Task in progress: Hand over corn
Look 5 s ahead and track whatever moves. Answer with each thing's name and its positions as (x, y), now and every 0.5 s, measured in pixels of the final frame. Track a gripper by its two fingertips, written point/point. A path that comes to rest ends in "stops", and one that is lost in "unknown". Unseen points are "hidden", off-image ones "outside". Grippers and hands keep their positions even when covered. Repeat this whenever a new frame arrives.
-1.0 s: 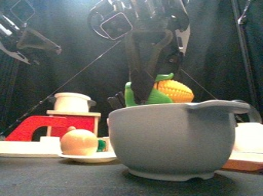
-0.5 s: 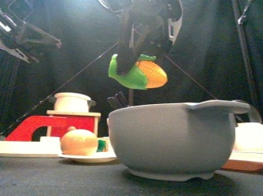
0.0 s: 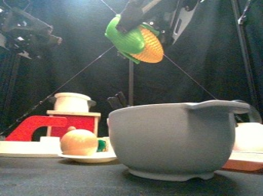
toy corn with green husk: (135, 41) (131, 43) (127, 31) (133, 36) (141, 45) (148, 54) (153, 58) (155, 61) (157, 64) (158, 67) (158, 67)
left gripper: (52, 29)/(61, 41) (68, 23)/(83, 41) (85, 6)/(97, 26) (95, 4)/(109, 24) (103, 7)/(122, 24) (116, 27)/(132, 34) (128, 38)/(140, 41) (132, 49)/(146, 44) (138, 53)/(150, 46) (146, 55)/(155, 48) (144, 60)/(153, 49)
right gripper: (118, 29)/(125, 38) (118, 32)/(127, 38) (115, 16)/(124, 25) (121, 20)/(129, 29) (129, 30)/(136, 39) (135, 38)/(142, 46) (140, 44)/(146, 51) (140, 47)/(147, 54) (141, 50)/(148, 56) (142, 52)/(149, 59) (141, 53)/(149, 59)

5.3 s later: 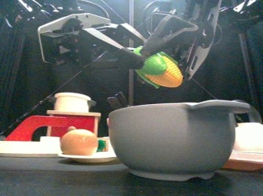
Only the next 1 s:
left gripper: (143, 63)/(153, 50) (147, 68)/(153, 52) (150, 70)/(153, 54)

